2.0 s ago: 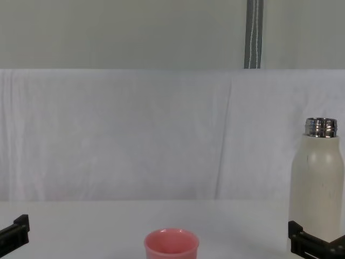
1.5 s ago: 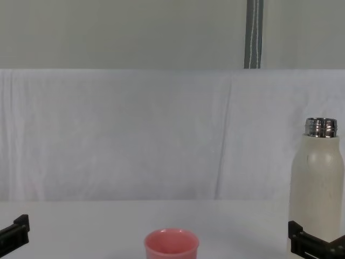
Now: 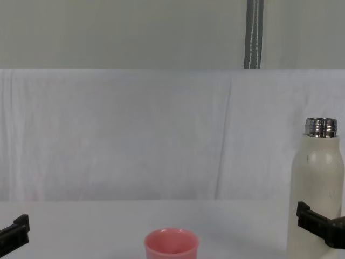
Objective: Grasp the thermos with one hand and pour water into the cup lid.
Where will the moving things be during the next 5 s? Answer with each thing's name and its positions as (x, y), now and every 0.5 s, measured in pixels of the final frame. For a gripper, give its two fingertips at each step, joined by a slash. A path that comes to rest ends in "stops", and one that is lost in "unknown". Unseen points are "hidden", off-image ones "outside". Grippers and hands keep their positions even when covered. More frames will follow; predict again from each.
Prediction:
cream thermos with steel neck: (316, 202) (316, 202) (316, 202) (316, 202) (318, 201) (318, 201) (317, 194) (311, 168) (304, 165) (280, 172) (259, 189)
right gripper: (300, 209)/(344, 203) (297, 206)/(344, 201) (293, 204)/(344, 200) (290, 203)/(344, 202) (289, 203)/(344, 202) (290, 203)/(344, 202) (288, 195)/(344, 195) (282, 170)/(341, 169) (276, 173)/(335, 161) (254, 187)/(303, 156) (236, 211)/(272, 165)

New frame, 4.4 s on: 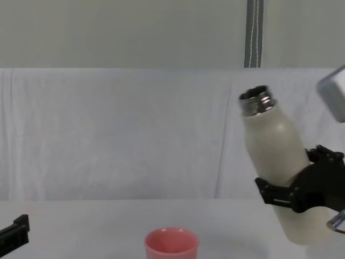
cream thermos with steel neck: (285, 168) (261, 187) (251, 198) (255, 199) (260, 200) (263, 200) (265, 195) (267, 190) (267, 187) (267, 186) (266, 185)
right gripper: (259, 182)/(309, 154) (236, 207)/(277, 164) (237, 227)/(256, 170) (244, 227)/(256, 171) (250, 227)/(257, 172) (256, 226)/(257, 171) (259, 221)/(259, 166) (260, 217)/(260, 162) (261, 214)/(261, 159) (260, 213)/(261, 158) (259, 212)/(260, 157)

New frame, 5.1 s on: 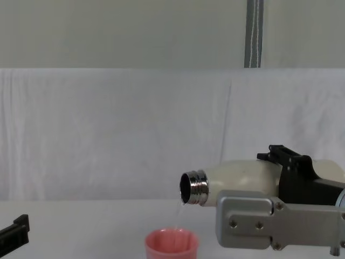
cream thermos with steel neck: (266, 185) (263, 185) (258, 177) (259, 163) (285, 147) (309, 144) (318, 151) (326, 158) (331, 167) (330, 178) (330, 188)
right gripper: (259, 212)/(260, 156) (253, 211)/(258, 156) (243, 202)/(258, 149) (242, 185)/(269, 136) (258, 165)/(304, 127) (281, 157)/(340, 137) (289, 161)/(342, 148) (297, 166)/(344, 158) (302, 172)/(344, 169) (302, 181)/(344, 178) (301, 190)/(344, 188)

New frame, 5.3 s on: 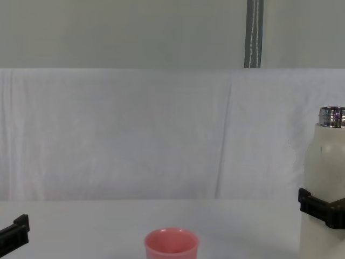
cream thermos with steel neck: (330, 194) (312, 196) (319, 197) (321, 199) (323, 202) stops
right gripper: (301, 196)/(344, 194) (284, 197)/(343, 196) (290, 199)/(344, 196) (292, 201)/(344, 199) (295, 204)/(344, 202) (295, 204)/(344, 202) (295, 203)/(344, 202) (297, 203)/(344, 201) (300, 204)/(344, 201) (305, 207)/(344, 203) (311, 211)/(344, 206)

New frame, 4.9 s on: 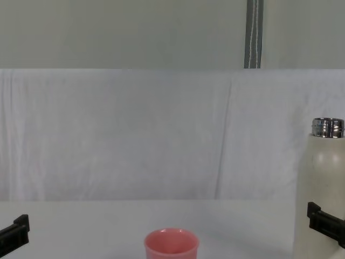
right gripper: (310, 210)/(344, 205) (315, 216)/(344, 209) (306, 233)/(344, 222) (293, 249)/(343, 236) (288, 257)/(340, 244) stops

